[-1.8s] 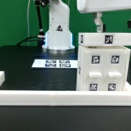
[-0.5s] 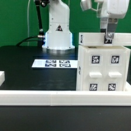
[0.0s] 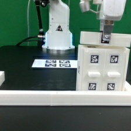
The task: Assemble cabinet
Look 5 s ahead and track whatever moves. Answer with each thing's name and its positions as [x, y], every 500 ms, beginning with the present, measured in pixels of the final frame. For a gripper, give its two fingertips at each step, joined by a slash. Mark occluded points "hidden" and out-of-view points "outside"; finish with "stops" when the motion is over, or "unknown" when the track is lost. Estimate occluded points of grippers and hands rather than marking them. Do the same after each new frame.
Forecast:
white cabinet top block: [106, 39] [103, 39] [105, 40] [105, 40] [104, 40] [105, 39] [107, 39] [108, 39] stops
white cabinet body with doors: [103, 70] [101, 70] [102, 70] [103, 70] [104, 70] [105, 71] [106, 71] stops
gripper: [106, 40]/[103, 38] [100, 40]/[106, 39] [95, 39]/[112, 39] [94, 39]/[114, 40] [94, 40]/[117, 39] [96, 40]/[116, 39] [102, 42]/[112, 37] [104, 42]/[110, 38] [106, 31]/[118, 21] [102, 32]/[123, 23] [98, 29]/[130, 22]

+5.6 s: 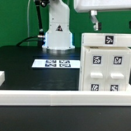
white cabinet top block: [108, 40] [108, 41] [107, 42] [107, 42] [107, 42] [107, 42] [107, 42] [107, 42] [106, 42] [105, 42] [105, 42]
white cabinet body with doors: [106, 71] [106, 71] [106, 71] [106, 71] [105, 71] [105, 71] [105, 71] [105, 71] [103, 71] [102, 71] [102, 71]
gripper: [101, 30]/[130, 29] [104, 32]/[124, 32] [109, 33]/[115, 33] [105, 28]/[107, 31] [100, 33]/[114, 35] [103, 29]/[122, 31] [100, 36]/[120, 37] [100, 36]/[120, 37] [92, 36]/[114, 38] [93, 39]/[113, 40] [95, 40]/[112, 41]

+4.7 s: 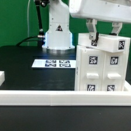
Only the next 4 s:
white cabinet top block: [104, 42] [106, 42] [107, 42] [107, 42] [108, 41] [108, 41] [108, 40] [108, 40] [104, 41]
white cabinet body with doors: [101, 71] [103, 72] [105, 72] [106, 71] [106, 71] [106, 70] [106, 69] [105, 69] [103, 70]
gripper: [96, 40]/[111, 41] [94, 40]/[113, 41] [95, 39]/[119, 40] [96, 39]/[118, 39] [97, 38]/[115, 38] [100, 38]/[112, 38] [107, 38]/[107, 37] [108, 37]/[106, 37] [109, 38]/[107, 38]

